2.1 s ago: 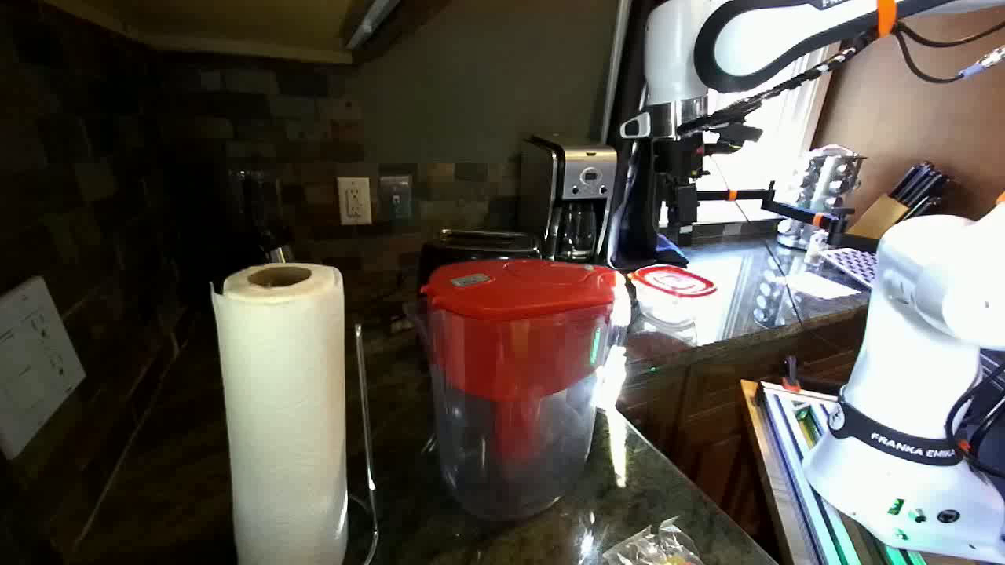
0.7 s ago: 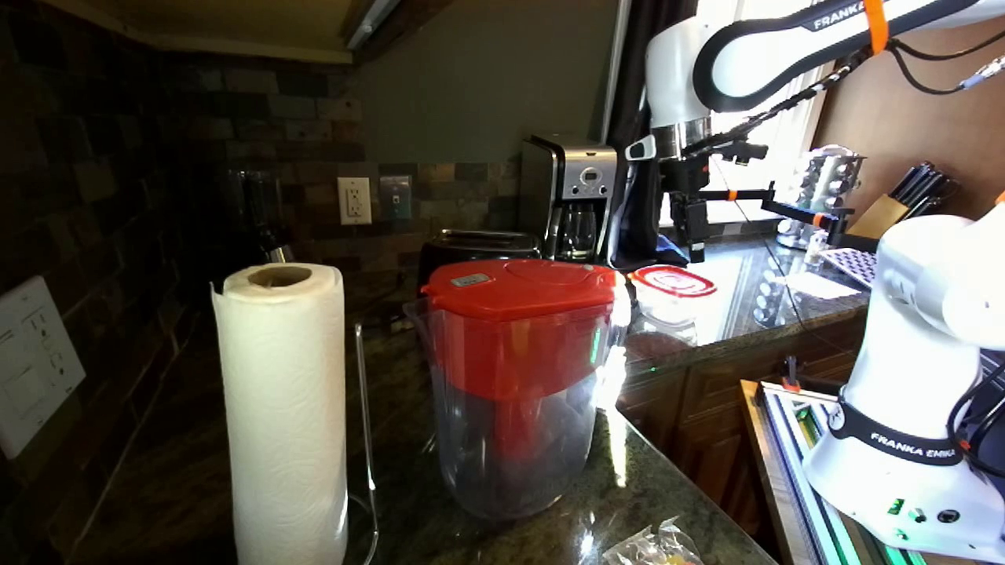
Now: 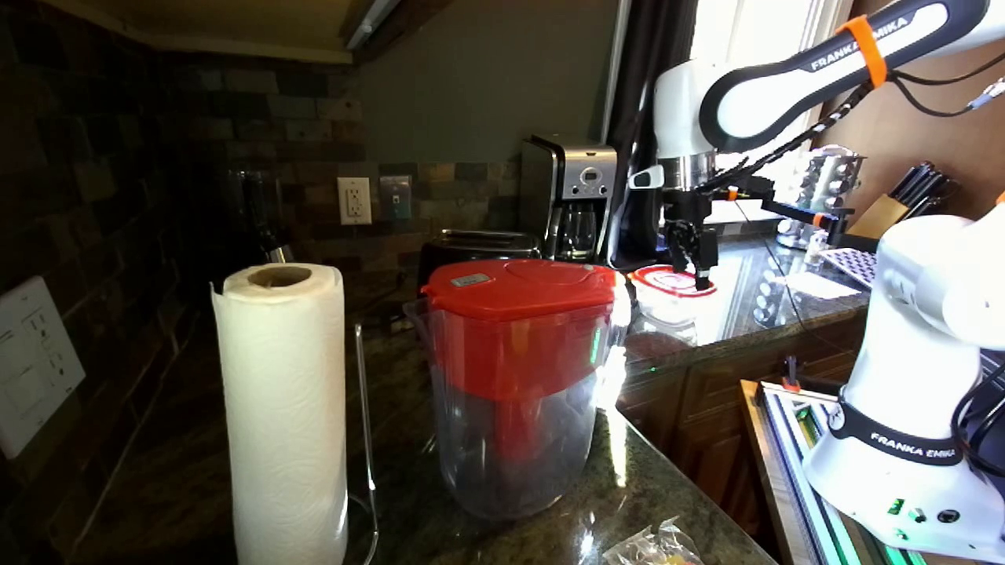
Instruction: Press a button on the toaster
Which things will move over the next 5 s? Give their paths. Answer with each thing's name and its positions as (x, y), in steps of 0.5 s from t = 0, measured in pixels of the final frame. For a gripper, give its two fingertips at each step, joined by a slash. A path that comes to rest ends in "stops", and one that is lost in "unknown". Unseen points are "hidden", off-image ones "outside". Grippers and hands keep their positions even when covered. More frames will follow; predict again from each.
gripper: (680, 272)/(702, 287) (648, 269)/(672, 287) (633, 272)/(654, 288) (621, 279)/(633, 292) (609, 279)/(616, 293) (602, 275)/(610, 290) (588, 286)/(593, 296) (579, 294)/(579, 295) (573, 301)/(574, 302) (568, 297)/(568, 297) (566, 295)/(566, 296)

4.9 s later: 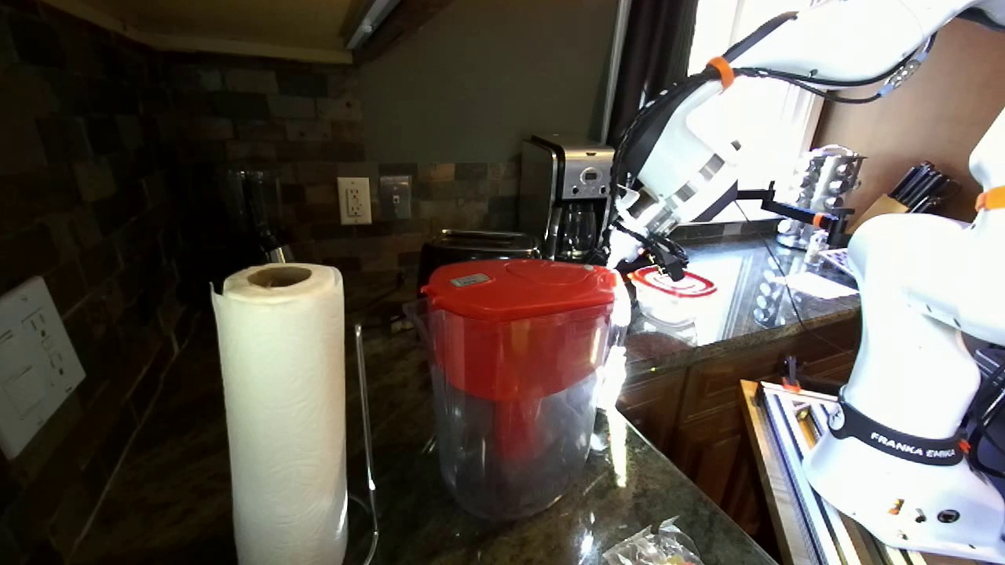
gripper: (566, 296)/(566, 296) (564, 291)/(564, 291) (564, 288)/(564, 288) (561, 283)/(561, 283) (561, 283)/(561, 283) (558, 278)/(558, 278) (559, 281)/(559, 281) (552, 283)/(552, 283) (546, 287)/(546, 287) stops

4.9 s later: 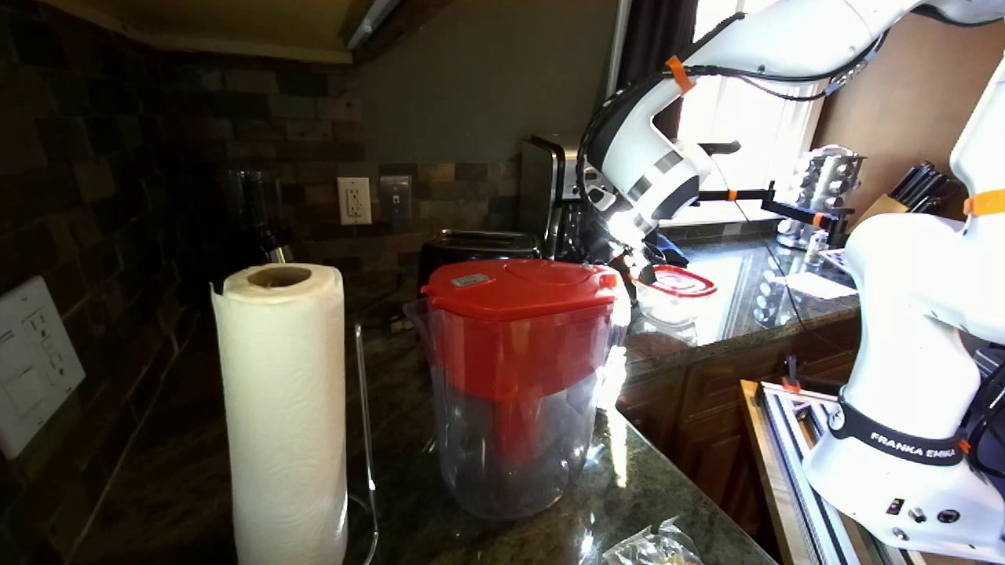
gripper: (543, 294)/(543, 295) (543, 294)/(543, 294) (543, 294)/(543, 295) (543, 294)/(543, 295) (544, 298)/(544, 298) (545, 300)/(545, 300) (544, 290)/(544, 290) (551, 281)/(551, 282) (564, 269)/(564, 281) (569, 264)/(569, 283) (582, 273)/(578, 294)

